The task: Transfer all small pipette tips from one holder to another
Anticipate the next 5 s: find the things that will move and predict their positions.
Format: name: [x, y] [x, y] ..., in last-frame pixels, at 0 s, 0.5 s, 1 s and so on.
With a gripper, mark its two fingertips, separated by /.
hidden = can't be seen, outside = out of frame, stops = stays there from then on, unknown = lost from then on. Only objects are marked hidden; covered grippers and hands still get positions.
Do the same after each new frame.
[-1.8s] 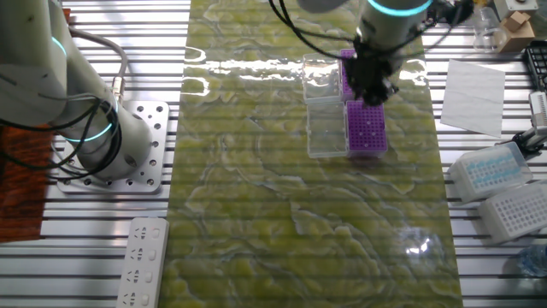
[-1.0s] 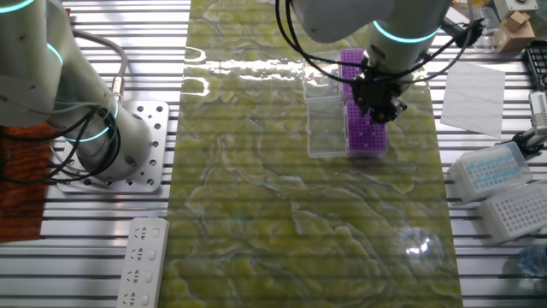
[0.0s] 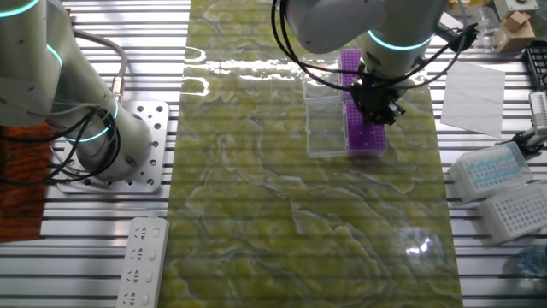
small clear pipette tip: [366, 123] [371, 112] [365, 89] [360, 66] [356, 57] stops
gripper: [367, 122]/[368, 123] [373, 106]/[374, 106] [368, 76]/[369, 77] [360, 53]/[361, 53] [357, 54]/[357, 55] [356, 54]/[356, 55] [354, 55]/[355, 55] [353, 55]/[353, 56] [353, 56]/[353, 57] [353, 56]/[355, 58] [355, 72]/[366, 83]

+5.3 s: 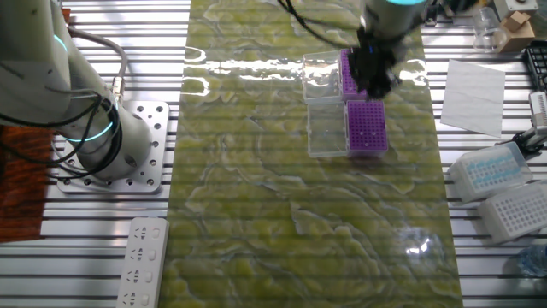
small clear pipette tip: [362, 133] [362, 133] [362, 133] [362, 133] [362, 133] [362, 133] [368, 110] [366, 87] [364, 63] [364, 58] [365, 58]
gripper: [362, 97]/[368, 103] [362, 117]/[369, 123] [358, 128]/[365, 133] [358, 131]/[365, 135] [358, 131]/[364, 135] [364, 130]/[365, 130] [370, 107]/[371, 107] [370, 71]/[370, 72] [365, 55]/[366, 56] stops

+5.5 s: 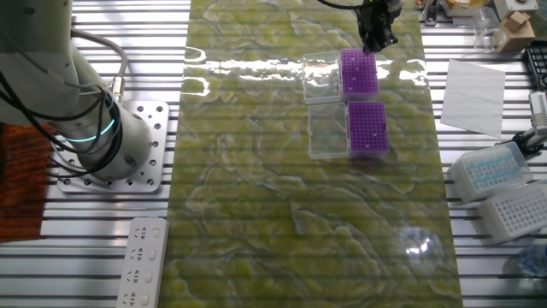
gripper: [367, 53]/[367, 54] [366, 54]/[366, 55] [365, 55]/[366, 56] [365, 55]/[366, 56] [363, 56]/[370, 65] [364, 83]/[377, 94] [368, 113]/[383, 123] [370, 125]/[385, 134] [373, 130]/[381, 134] [371, 128]/[382, 134] [369, 126]/[384, 135]

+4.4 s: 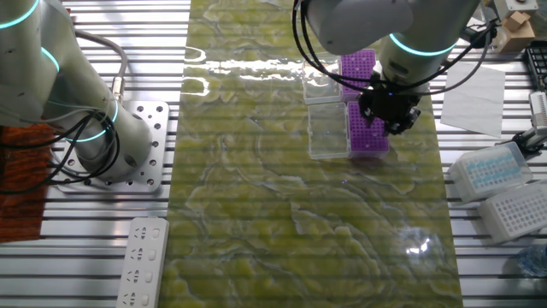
small clear pipette tip: [374, 135] [374, 135] [374, 135] [374, 135] [374, 133] [373, 129] [372, 124] [371, 109] [369, 92] [368, 87] [366, 85]
gripper: [373, 128]/[381, 132] [370, 126]/[385, 136] [372, 128]/[382, 134] [372, 131]/[379, 136] [370, 133]/[377, 138] [373, 136]/[374, 137] [373, 123]/[374, 124] [373, 101]/[374, 102] [372, 86]/[373, 86] [370, 81]/[370, 82] [366, 81]/[367, 82]

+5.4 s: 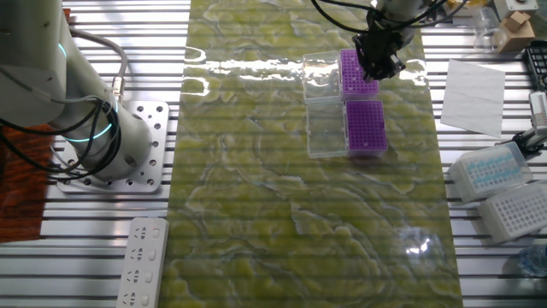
small clear pipette tip: [365, 145] [365, 145] [365, 145] [365, 145] [365, 145] [365, 145] [365, 145] [365, 145] [367, 135] [370, 111] [367, 89]
gripper: [366, 80]/[367, 81] [366, 82]/[367, 82] [365, 82]/[370, 87] [363, 100]/[374, 109] [360, 137]/[368, 141] [359, 144]/[367, 149] [361, 144]/[369, 149] [364, 145]/[367, 146] [367, 131]/[368, 131] [368, 102]/[369, 103] [368, 82]/[368, 83]

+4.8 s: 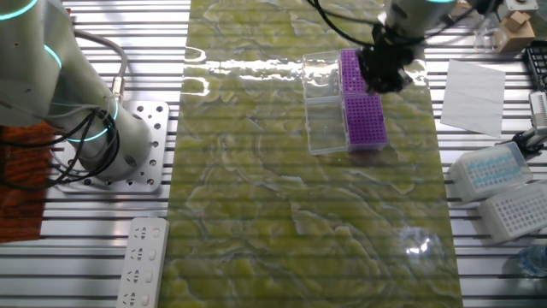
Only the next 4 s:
small clear pipette tip: [368, 96] [366, 79] [365, 74] stops
gripper: [368, 88]/[369, 89] [369, 74]/[369, 75] [368, 72]/[368, 73] [367, 71]/[368, 72] [367, 71]/[368, 72] [367, 72]/[367, 73] [366, 73]/[367, 74] [361, 70]/[369, 79] [354, 70]/[362, 80]

